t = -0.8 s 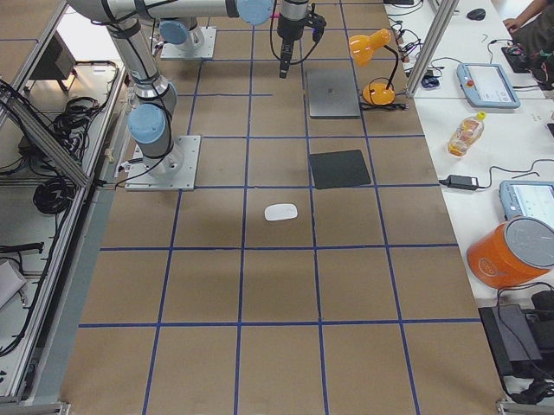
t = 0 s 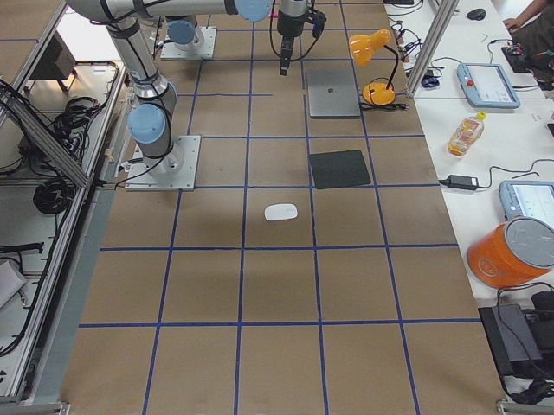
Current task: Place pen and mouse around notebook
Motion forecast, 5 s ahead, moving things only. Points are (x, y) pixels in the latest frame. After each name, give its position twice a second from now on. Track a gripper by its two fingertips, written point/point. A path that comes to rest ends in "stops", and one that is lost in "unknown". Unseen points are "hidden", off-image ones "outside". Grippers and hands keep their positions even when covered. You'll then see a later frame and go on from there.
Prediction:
pink pen: (280, 15) (280, 15) (280, 15) (280, 15) (283, 17) (288, 20) (291, 25) (288, 50) (285, 74) (279, 83) (273, 92)
right gripper: (283, 75)/(284, 67) (289, 88)/(290, 78) (293, 132)/(294, 121) (296, 181)/(297, 169) (296, 205)/(296, 192) (294, 215)/(294, 200) (292, 223)/(292, 207) (291, 223)/(291, 207) (290, 222)/(290, 207) (293, 220)/(293, 206) (295, 219)/(295, 205)
left gripper: outside outside outside (280, 17)/(280, 12) (284, 19)/(283, 14) (289, 21)/(287, 17) (294, 25)/(291, 22) (291, 49)/(287, 47) (289, 71)/(283, 70) (291, 77)/(278, 74) (293, 83)/(273, 78)

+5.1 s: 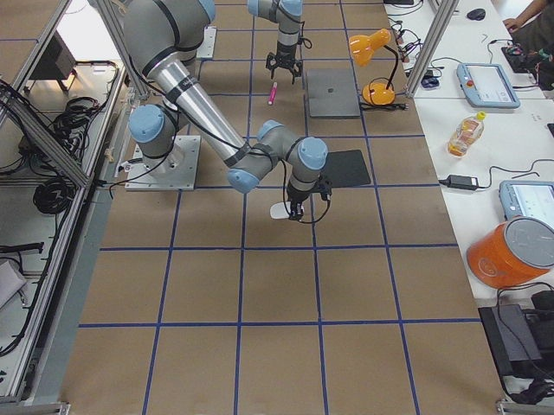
white computer mouse: (286, 210) (310, 189) (335, 167) (341, 163) stops
right gripper: (295, 219)/(295, 205) (320, 196)/(319, 184) (344, 174)/(344, 163) (350, 170)/(349, 159) (350, 172)/(349, 160) (347, 168)/(346, 156) (333, 146)/(332, 135) (319, 124)/(319, 113) (297, 109)/(298, 99) (285, 96)/(286, 87) (276, 82)/(277, 74)

